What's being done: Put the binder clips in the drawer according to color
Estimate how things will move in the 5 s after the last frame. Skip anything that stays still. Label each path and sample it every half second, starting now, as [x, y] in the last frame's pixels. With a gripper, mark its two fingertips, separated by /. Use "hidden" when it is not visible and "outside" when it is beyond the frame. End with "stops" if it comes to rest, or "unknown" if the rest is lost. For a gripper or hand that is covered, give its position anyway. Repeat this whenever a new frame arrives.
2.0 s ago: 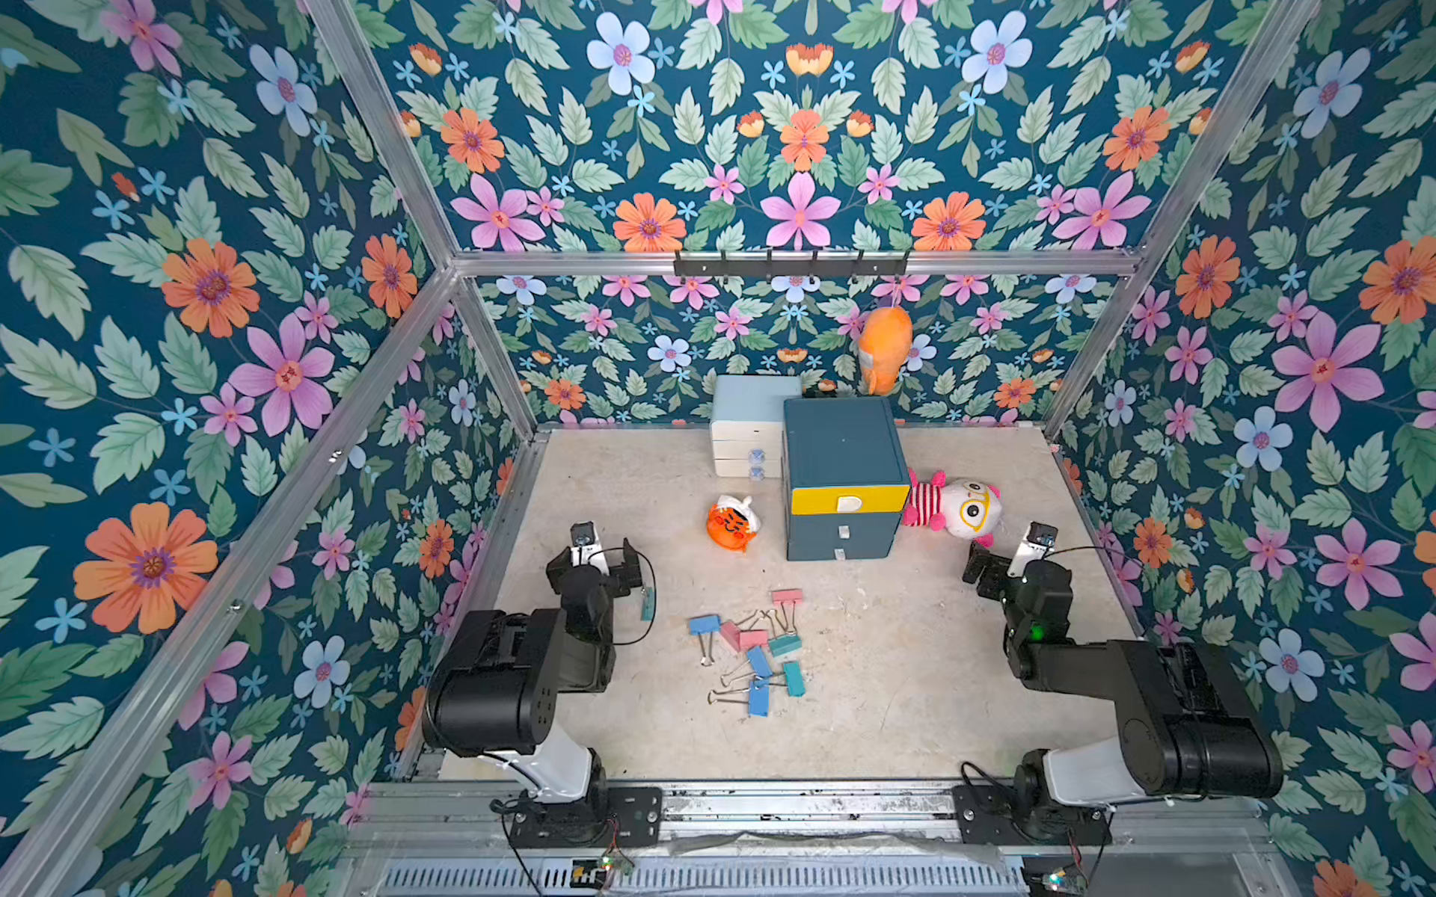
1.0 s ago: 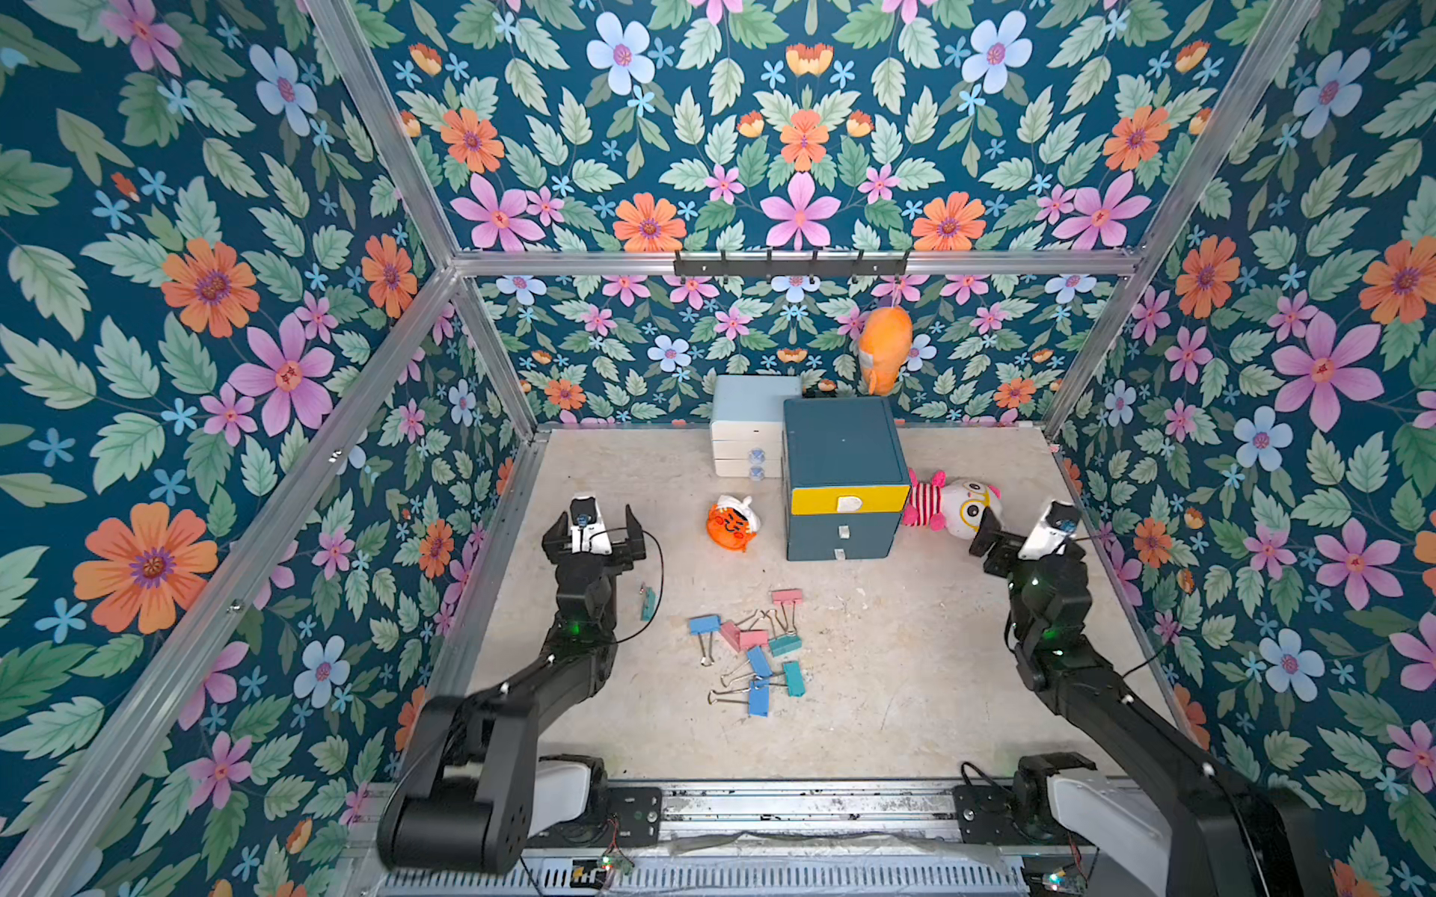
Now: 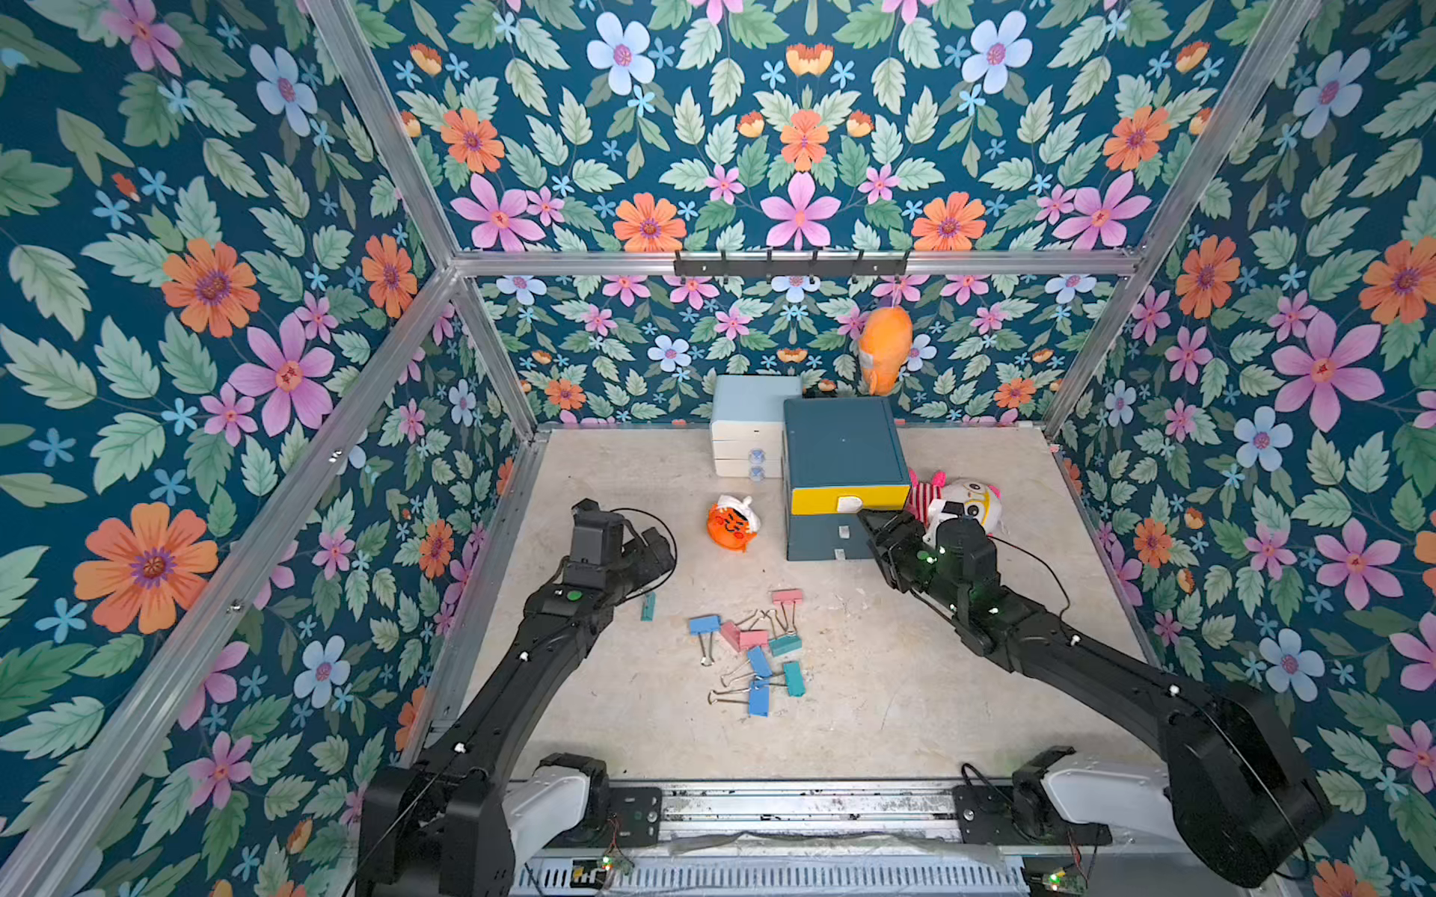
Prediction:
right gripper: [862, 514]/[889, 518] [848, 482]/[866, 493] [847, 488]/[863, 497] stops

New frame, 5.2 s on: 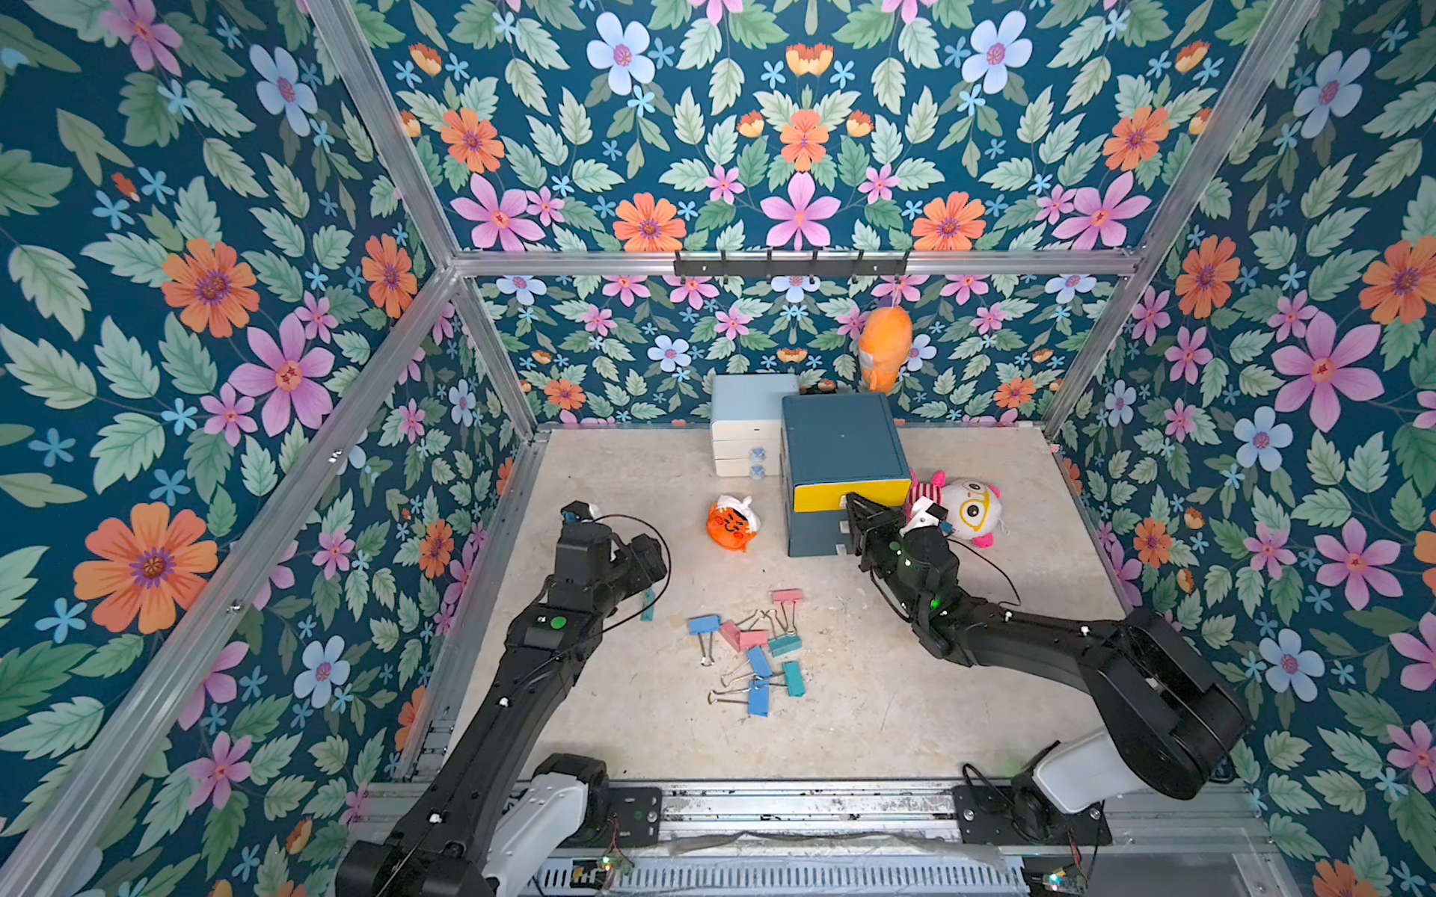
yellow drawer: [846, 473] [846, 473] [846, 473] [846, 472] [846, 471] [849, 485] [853, 502] [855, 514] stops
left gripper: [651, 538]/[664, 570] [651, 538]/[664, 570] [651, 538]/[664, 570] [651, 538]/[664, 570] [651, 538]/[664, 570] [651, 539]/[664, 571] [651, 540]/[664, 572] [653, 545]/[666, 576] [653, 556]/[666, 588] [646, 583]/[655, 603] [642, 594]/[646, 603]
right gripper: [848, 493]/[855, 498] [848, 490]/[855, 495] [848, 488]/[854, 492] [847, 486]/[854, 491] [846, 484]/[853, 489] [850, 502]/[857, 506] [855, 525]/[862, 527] [855, 543]/[862, 545] [859, 547]/[866, 549] [882, 565]/[891, 567] [902, 588]/[911, 590]

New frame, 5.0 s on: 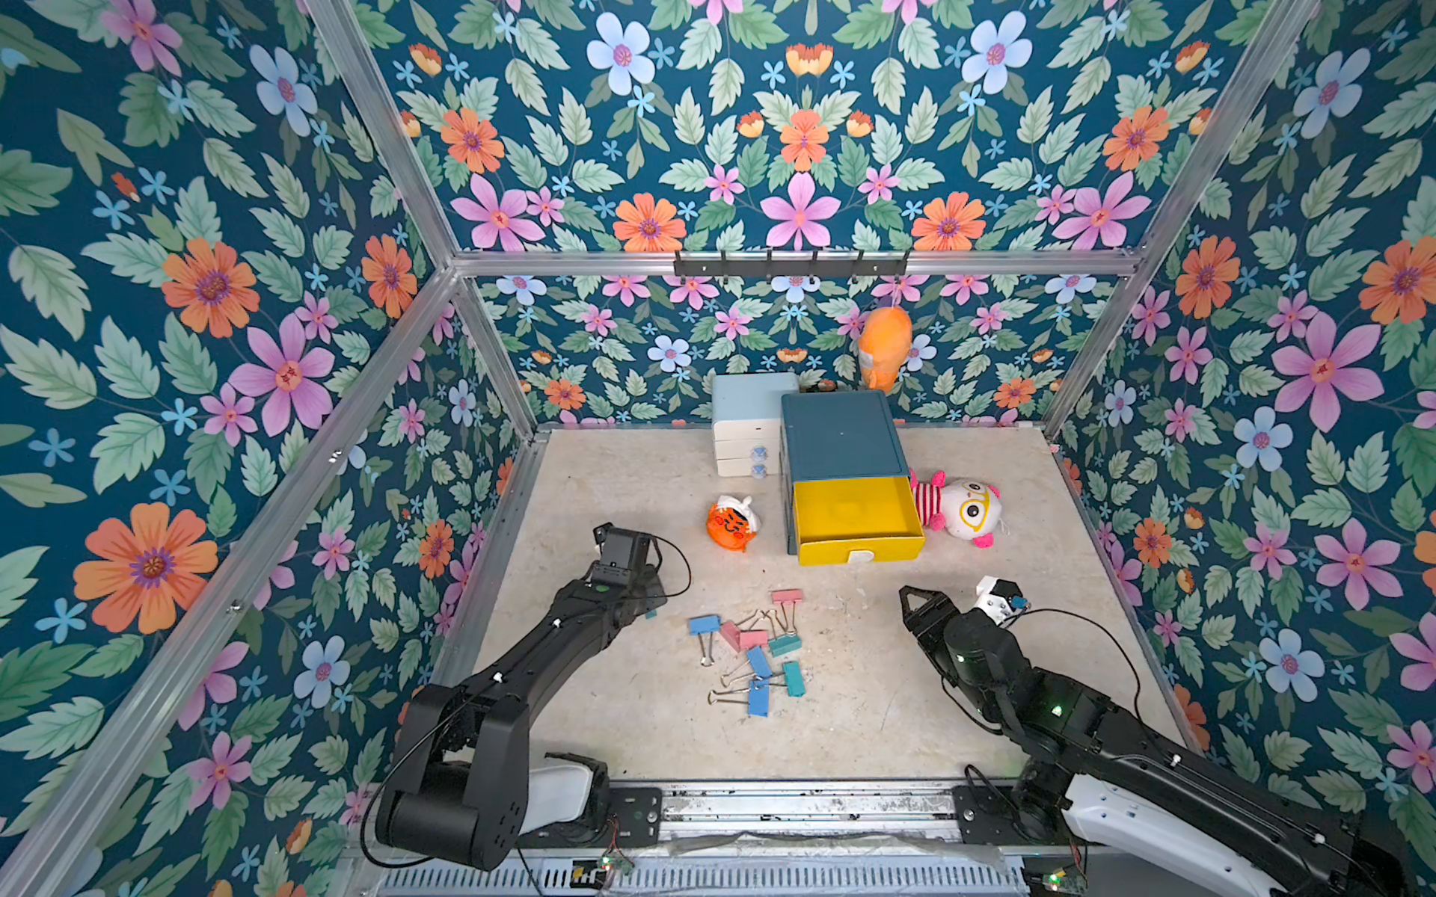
teal binder clip: [644, 603] [753, 552] [870, 498] [886, 499] [882, 511] stops
left gripper: [642, 594]/[646, 603] [745, 544]/[748, 553] [855, 491]/[858, 500] [872, 473]/[871, 494] [839, 467]/[836, 498] [797, 559]/[794, 593] [781, 639]/[777, 672] [794, 667]/[791, 693] [791, 678]/[791, 695] [793, 678]/[793, 688] [821, 661]/[821, 670]
right gripper: [902, 588]/[911, 590] [922, 586]/[930, 588] [943, 583]/[950, 586] [947, 582]/[953, 584] [943, 578]/[950, 580] [931, 598]/[938, 600] [925, 616]/[932, 618] [932, 620]/[939, 623] stops

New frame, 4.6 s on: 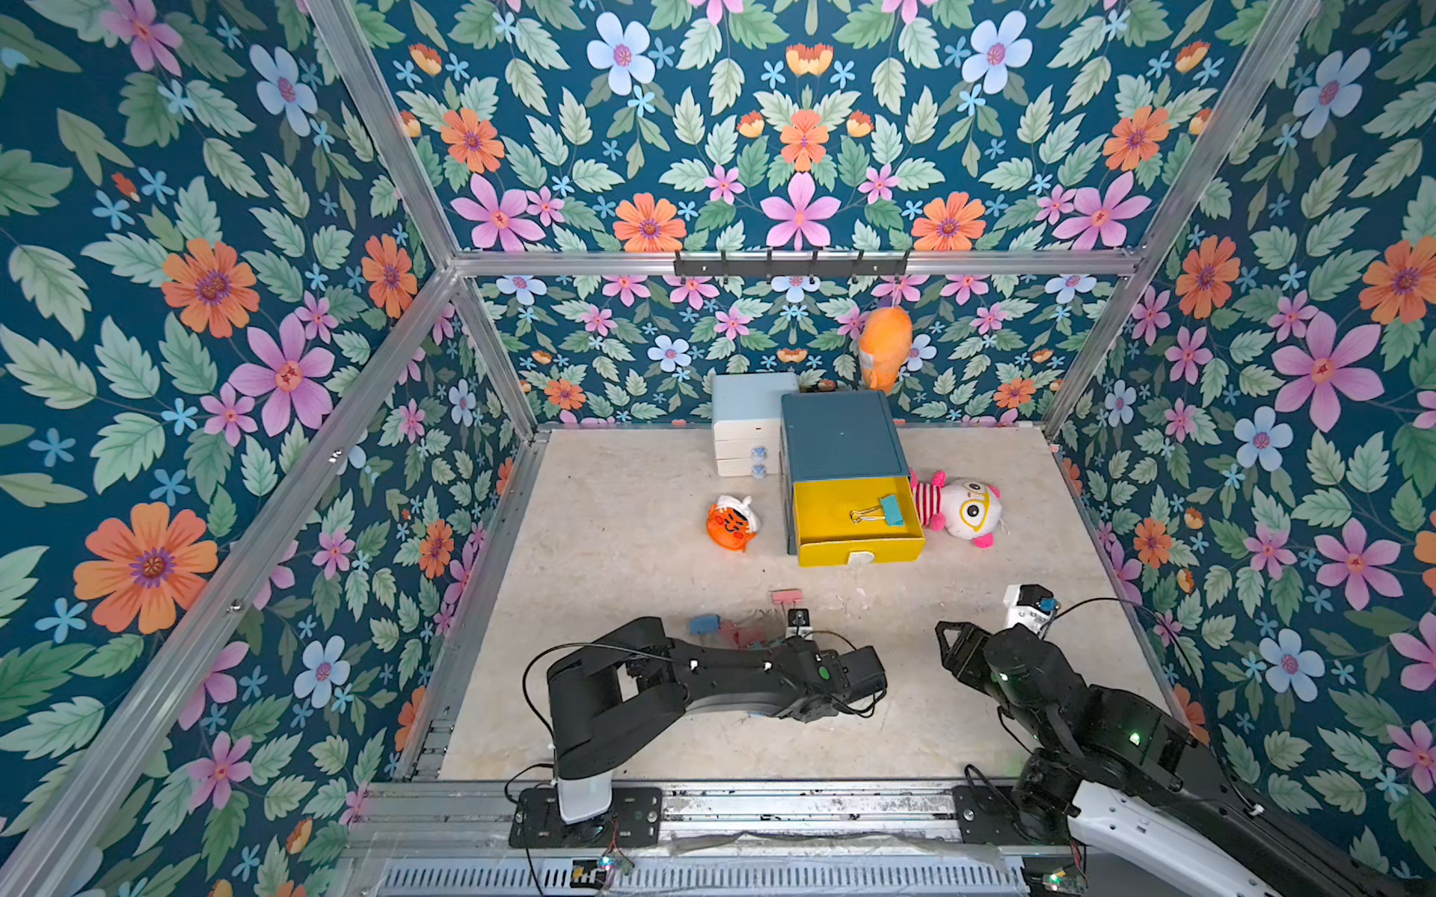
left gripper: [794, 677]/[794, 686] [828, 657]/[828, 666] [860, 611]/[860, 620] [854, 536]/[856, 545] [836, 520]/[843, 537] [802, 573]/[809, 599] [794, 621]/[801, 646] [787, 633]/[794, 654] [786, 628]/[793, 648] stops

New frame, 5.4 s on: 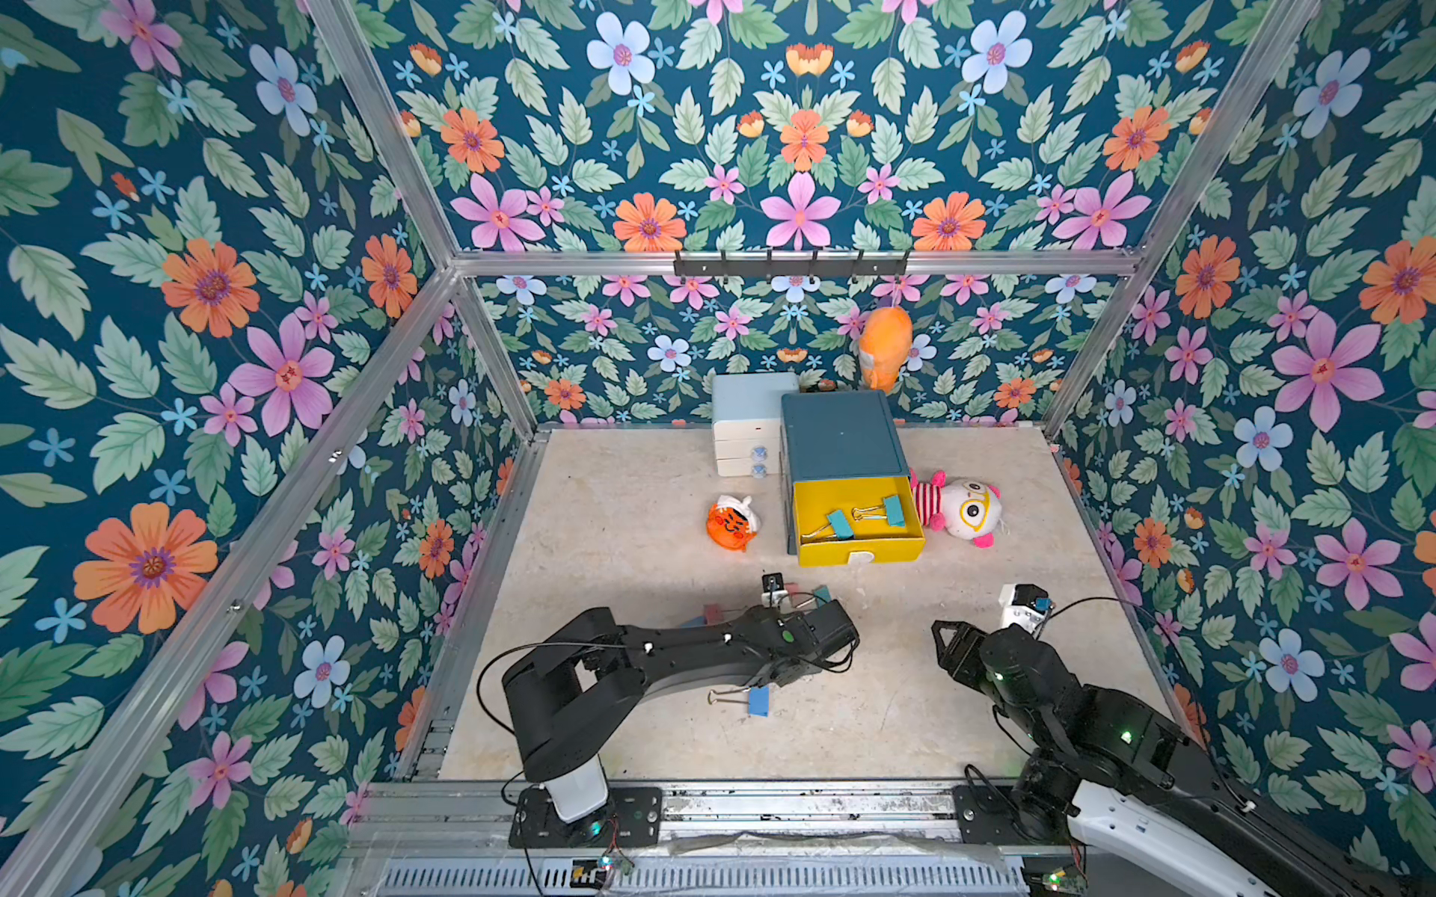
teal binder clip: [814, 599] [814, 599] hidden [817, 603] [817, 603] [817, 603] hidden hidden [863, 622] [871, 552] [853, 507]
left gripper: [792, 621]/[799, 639] [808, 612]/[814, 630] [826, 612]/[832, 632] [828, 637]/[837, 662] [785, 618]/[795, 646] [753, 613]/[764, 642] [746, 614]/[757, 644] [747, 613]/[758, 642] [739, 605]/[751, 635] [727, 592]/[743, 621] [726, 583]/[744, 613]
right gripper: [931, 621]/[938, 623] [927, 621]/[933, 623] [922, 628]/[931, 628] [902, 639]/[913, 637] [838, 631]/[852, 622] [811, 616]/[825, 608] [804, 608]/[814, 603] [819, 629]/[828, 622] [866, 635]/[876, 629] [873, 563]/[882, 556] [857, 513]/[864, 502]

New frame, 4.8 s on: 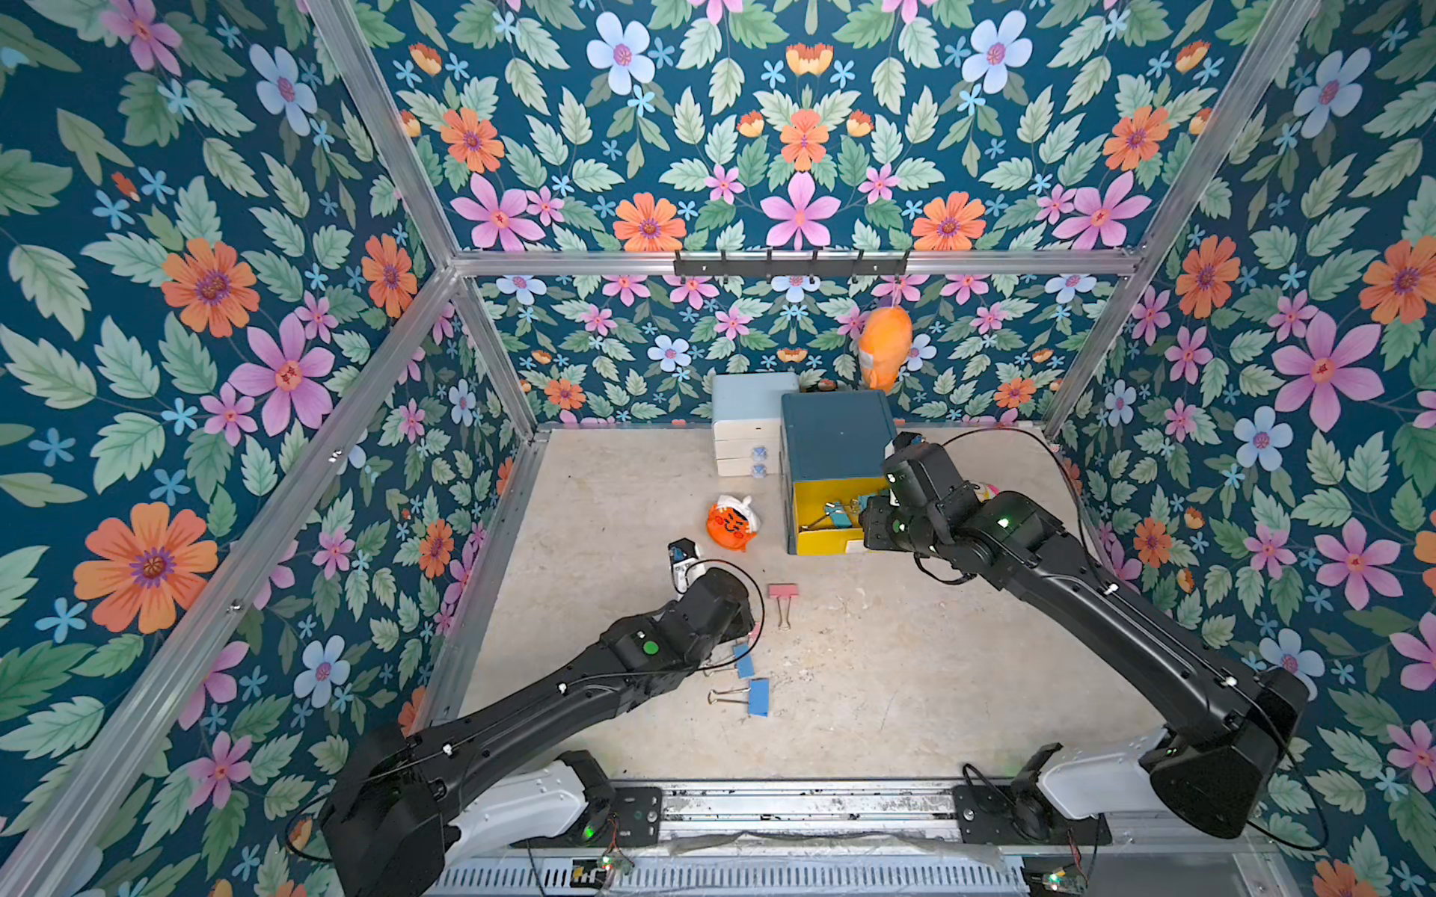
yellow drawer: [855, 511] [855, 511] [855, 511] [853, 507] [846, 486] [844, 473] stops
dark blue drawer: hidden hidden hidden hidden [841, 507] [841, 507] [841, 507] [841, 507] [842, 507] [848, 514] [859, 541]
right gripper: [862, 514]/[868, 505] [850, 511]/[857, 498] [855, 545]/[868, 529] [840, 543]/[854, 530] [835, 512]/[848, 501] [832, 496]/[846, 484] [842, 536]/[855, 528] [837, 534]/[850, 530] [838, 518]/[849, 518] [845, 533]/[854, 533] [862, 575]/[871, 575]

